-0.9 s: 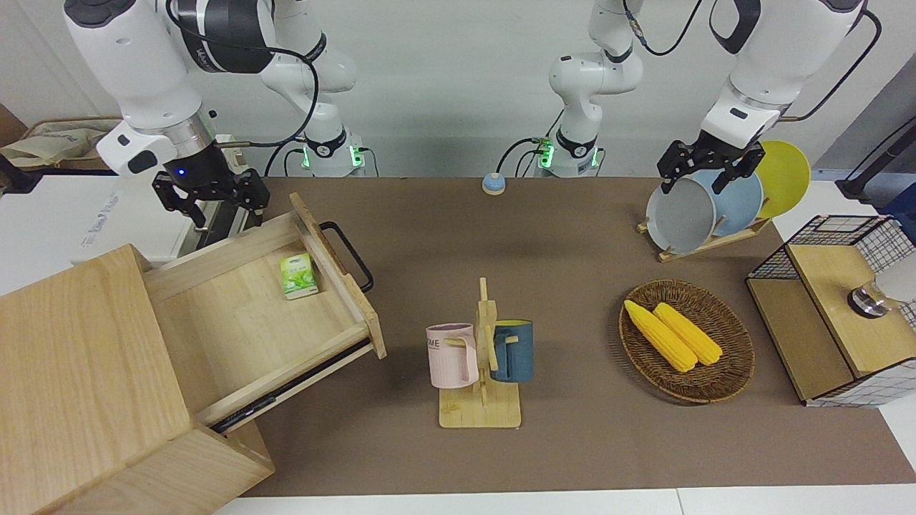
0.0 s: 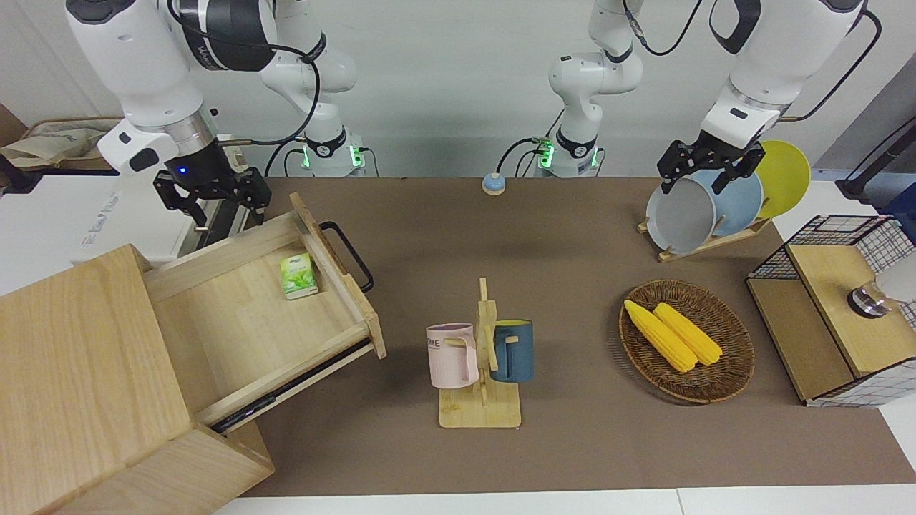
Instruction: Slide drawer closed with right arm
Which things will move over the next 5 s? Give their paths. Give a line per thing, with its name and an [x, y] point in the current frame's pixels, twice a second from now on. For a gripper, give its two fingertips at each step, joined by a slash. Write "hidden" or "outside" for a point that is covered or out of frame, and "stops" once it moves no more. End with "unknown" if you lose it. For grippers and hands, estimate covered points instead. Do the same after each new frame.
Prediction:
robot's right gripper: [208, 223]/[261, 221] [207, 221]/[260, 219] [225, 221]/[248, 220] [237, 216]/[238, 216] [237, 175]/[238, 175] [291, 166]/[291, 166] [348, 160]/[348, 161] [373, 179]/[374, 180] [405, 198]/[406, 198] [393, 235]/[393, 236] [385, 263]/[385, 264]

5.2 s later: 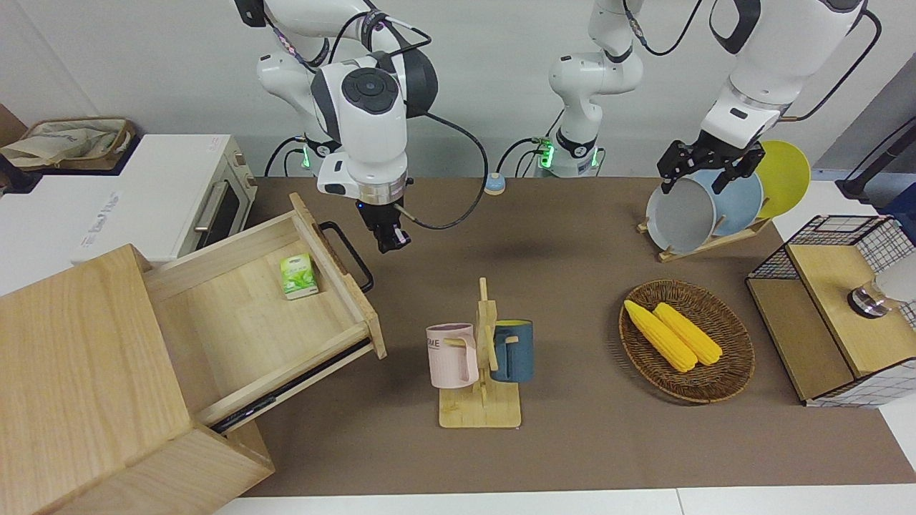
wooden drawer with black handle: [261, 313] [241, 323] [221, 333] [200, 343] [157, 365] [124, 382] [117, 386] stops
small green carton: [298, 276] [276, 286] [255, 296] [232, 306] [186, 328] hidden hidden hidden hidden hidden hidden
robot's right gripper: [384, 270]/[384, 271] [354, 287]/[354, 287] [322, 307]/[322, 307] [282, 315]/[283, 315] [254, 323]/[255, 323] [236, 324]/[236, 324] [233, 324]/[233, 324] [230, 324]/[230, 325] [289, 316]/[290, 316] [340, 252]/[341, 252] [300, 202]/[300, 202]

